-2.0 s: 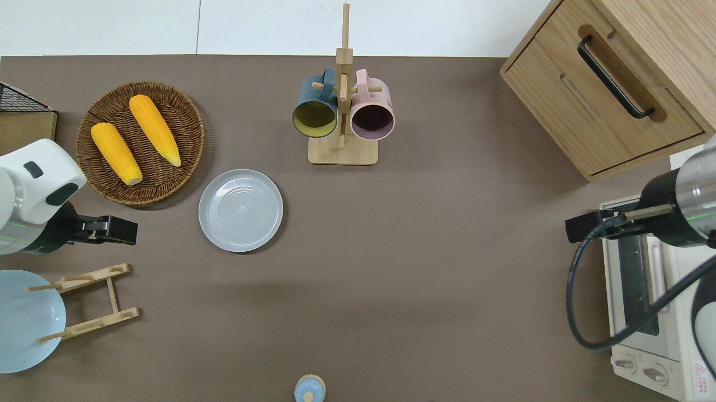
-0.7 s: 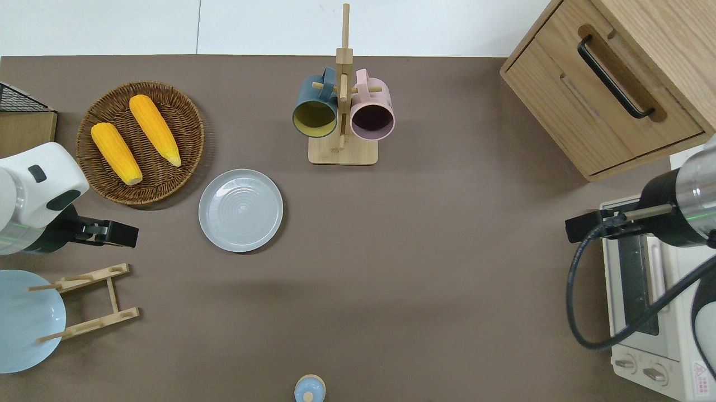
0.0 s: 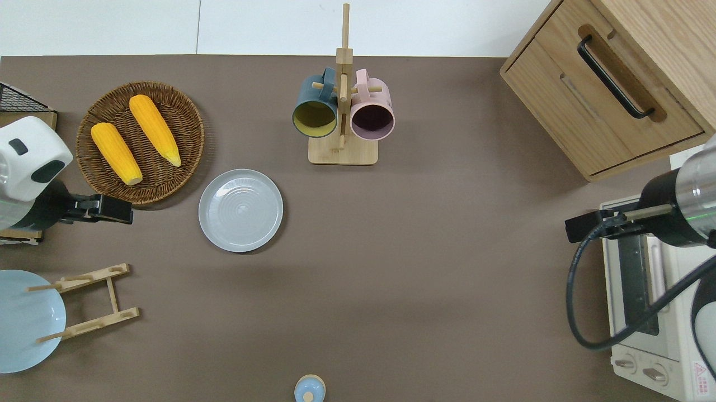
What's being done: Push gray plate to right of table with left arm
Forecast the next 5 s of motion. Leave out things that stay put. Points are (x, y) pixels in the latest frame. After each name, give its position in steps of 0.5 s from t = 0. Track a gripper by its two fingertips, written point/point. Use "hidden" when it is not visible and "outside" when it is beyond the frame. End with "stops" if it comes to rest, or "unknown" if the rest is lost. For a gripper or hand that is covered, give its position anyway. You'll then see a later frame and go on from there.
robot's left gripper: (129, 219)/(74, 219) (148, 199)/(98, 209) (170, 199)/(125, 215) (203, 223)/(162, 241) (213, 236)/(177, 258) (215, 230)/(183, 254) (214, 229)/(185, 253) (220, 228)/(190, 252) (216, 235)/(202, 245) (211, 237)/(210, 238) (229, 239)/(228, 240)

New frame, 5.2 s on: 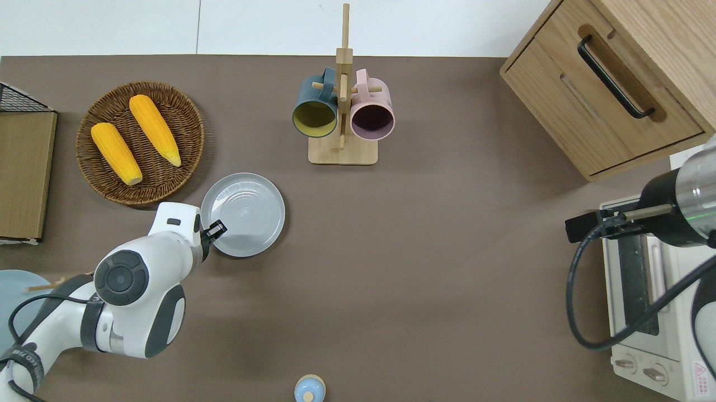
gray plate: (243, 214) (279, 222) (356, 257) (373, 260) (404, 260) (438, 258) (450, 258) stops
robot's left gripper: (245, 242)/(244, 243) (292, 262)/(291, 263) (338, 288)/(337, 289) (379, 294)/(378, 295) (412, 294)/(412, 295) (428, 290)/(427, 292) (431, 275)/(416, 296) (421, 255)/(397, 288) (375, 237)/(340, 265) (301, 213)/(249, 231) (189, 210)/(124, 217)

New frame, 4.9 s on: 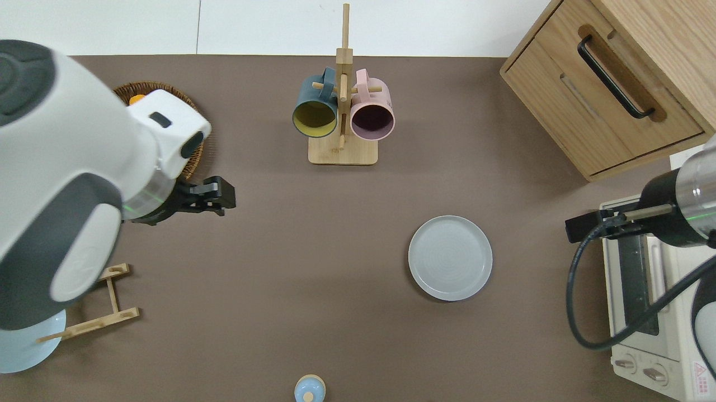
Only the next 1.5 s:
robot's left gripper: (220, 210)/(158, 219) (114, 223)/(45, 223) (86, 234)/(20, 233) (102, 267)/(39, 265)

